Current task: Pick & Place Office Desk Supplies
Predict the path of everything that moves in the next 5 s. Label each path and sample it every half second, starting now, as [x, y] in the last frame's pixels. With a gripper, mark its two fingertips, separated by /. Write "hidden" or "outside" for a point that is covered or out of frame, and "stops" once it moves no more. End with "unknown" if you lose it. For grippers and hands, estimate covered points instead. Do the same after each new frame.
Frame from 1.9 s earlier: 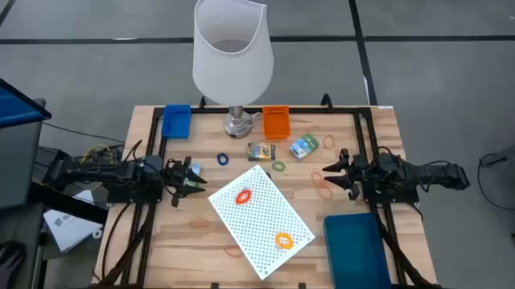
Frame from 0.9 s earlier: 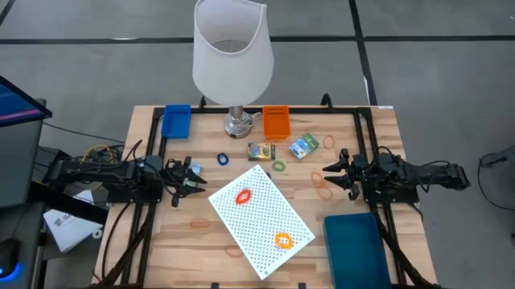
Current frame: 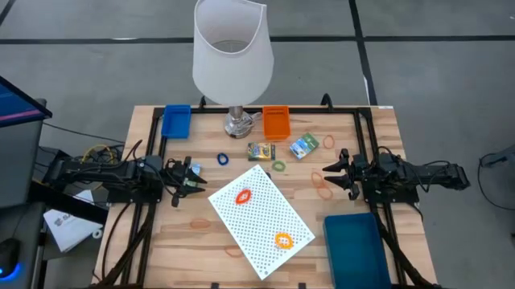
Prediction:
robot's left gripper: [207, 184]/[205, 190] [207, 182]/[205, 183] [205, 161]/[203, 161] [205, 148]/[202, 148] [193, 119]/[193, 124] [193, 117]/[196, 124] [194, 117]/[195, 123] [192, 116]/[192, 120] [189, 114]/[187, 118] stops
robot's right gripper: [324, 178]/[322, 170] [324, 178]/[322, 170] [325, 175]/[323, 168] [342, 152]/[336, 149] [332, 143]/[333, 137] [299, 165]/[306, 155] [293, 161]/[300, 150] [293, 159]/[301, 150] [295, 151]/[302, 142] [293, 155]/[301, 146] [296, 151]/[303, 143]

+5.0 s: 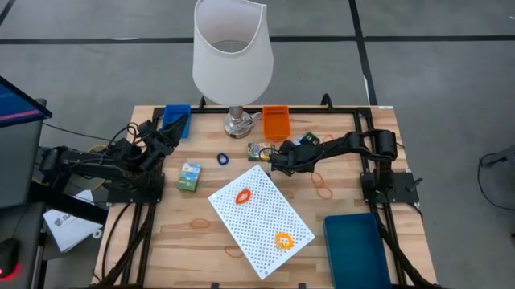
green and blue battery pack: [306, 144] [307, 145] [317, 148] [328, 160] [342, 199] [365, 241] [367, 272] [360, 270] [356, 269] stops
robot's left gripper: [189, 114]/[187, 119] [189, 115]/[186, 119] [190, 115]/[187, 121] [192, 119]/[187, 126] [194, 125]/[187, 133] [196, 132]/[186, 140] [196, 132]/[186, 140] [196, 131]/[186, 139] [196, 131]/[186, 139] [196, 131]/[186, 139] [195, 127]/[187, 134]
robot's right gripper: [296, 151]/[303, 143] [299, 150]/[299, 149] [308, 147]/[309, 147] [324, 160]/[324, 160] [342, 204]/[342, 204] [370, 248]/[370, 248] [374, 265]/[374, 265] [368, 266]/[368, 266] [359, 268]/[361, 267] [350, 268]/[358, 263] [332, 214]/[340, 212]

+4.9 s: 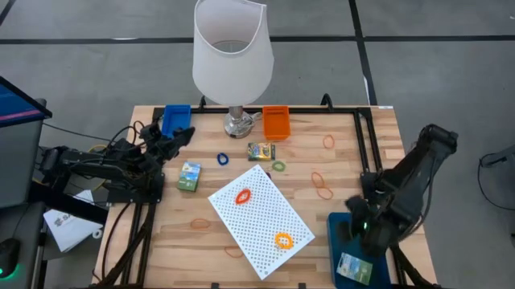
robot's left gripper: [195, 128]/[186, 135] [207, 134]/[210, 139] [183, 133]/[194, 137] [186, 148]/[195, 152] [191, 157]/[195, 165] [191, 160]/[193, 169] [194, 160]/[196, 169] [192, 164]/[195, 172] [193, 169]/[195, 176] [195, 174]/[195, 175] [195, 174]/[195, 174]
robot's right gripper: [336, 226]/[344, 223] [325, 186]/[331, 183] [324, 181]/[331, 178] [320, 186]/[327, 182] [315, 190]/[320, 186] [313, 191]/[319, 187] [312, 191]/[318, 188] [305, 201]/[311, 196] stops

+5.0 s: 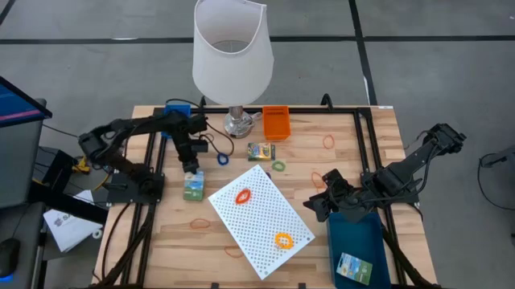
green and blue battery pack: [194, 185] [204, 173] [214, 161] [234, 164] [254, 168] [266, 171] [266, 174] [265, 175] [269, 177] [298, 200] [345, 232]
robot's left gripper: [195, 174]/[195, 174] [200, 171]/[200, 171] [210, 160]/[210, 160] [239, 165]/[239, 165] [256, 169]/[256, 169] [259, 168]/[259, 168] [260, 167]/[260, 167] [261, 170]/[261, 170] [253, 158]/[252, 162] [221, 140]/[219, 149] [221, 147]/[220, 156]
robot's right gripper: [304, 204]/[309, 199] [294, 194]/[299, 189] [284, 181]/[286, 173] [279, 170]/[281, 156] [277, 172]/[278, 159] [277, 174]/[277, 158] [265, 181]/[264, 164] [263, 180]/[262, 170] [263, 176]/[263, 169] [300, 208]/[301, 203] [353, 238]/[354, 232]

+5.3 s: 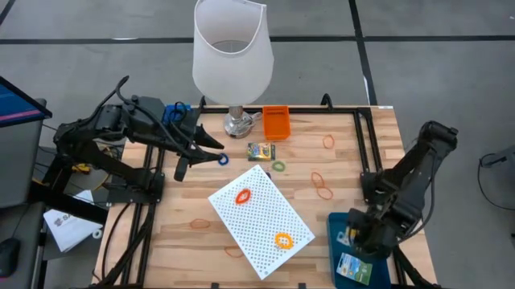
robot's left gripper: [224, 149]/[222, 158] [229, 151]/[228, 159] [232, 147]/[231, 156] [227, 146]/[228, 155] [216, 141]/[219, 149] [214, 145]/[220, 148] [215, 147]/[219, 148] [217, 147]/[220, 148] [219, 148]/[222, 149] [221, 145]/[223, 147] [223, 145]/[224, 147]
robot's right gripper: [355, 245]/[357, 239] [357, 248]/[360, 241] [356, 240]/[362, 227] [334, 220]/[341, 211] [312, 177]/[321, 175] [292, 158]/[303, 160] [271, 152]/[281, 154] [265, 152]/[271, 152] stops

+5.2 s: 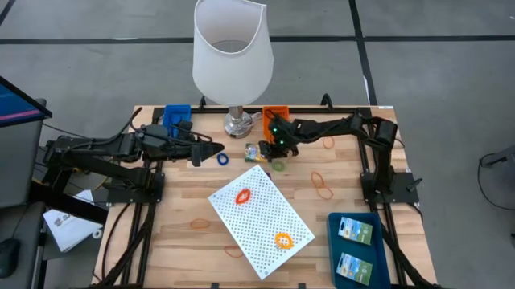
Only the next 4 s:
pack of yellow batteries: [259, 153] [258, 153] [262, 142] [284, 148] [310, 164] [332, 200] [354, 237] [360, 254] [358, 256]
robot's right gripper: [265, 157]/[269, 157] [267, 157]/[267, 157] [268, 144]/[268, 144] [293, 143]/[293, 143] [330, 166]/[330, 166] [365, 203]/[365, 203] [374, 241]/[374, 241] [374, 255]/[374, 254] [361, 249]/[369, 244]

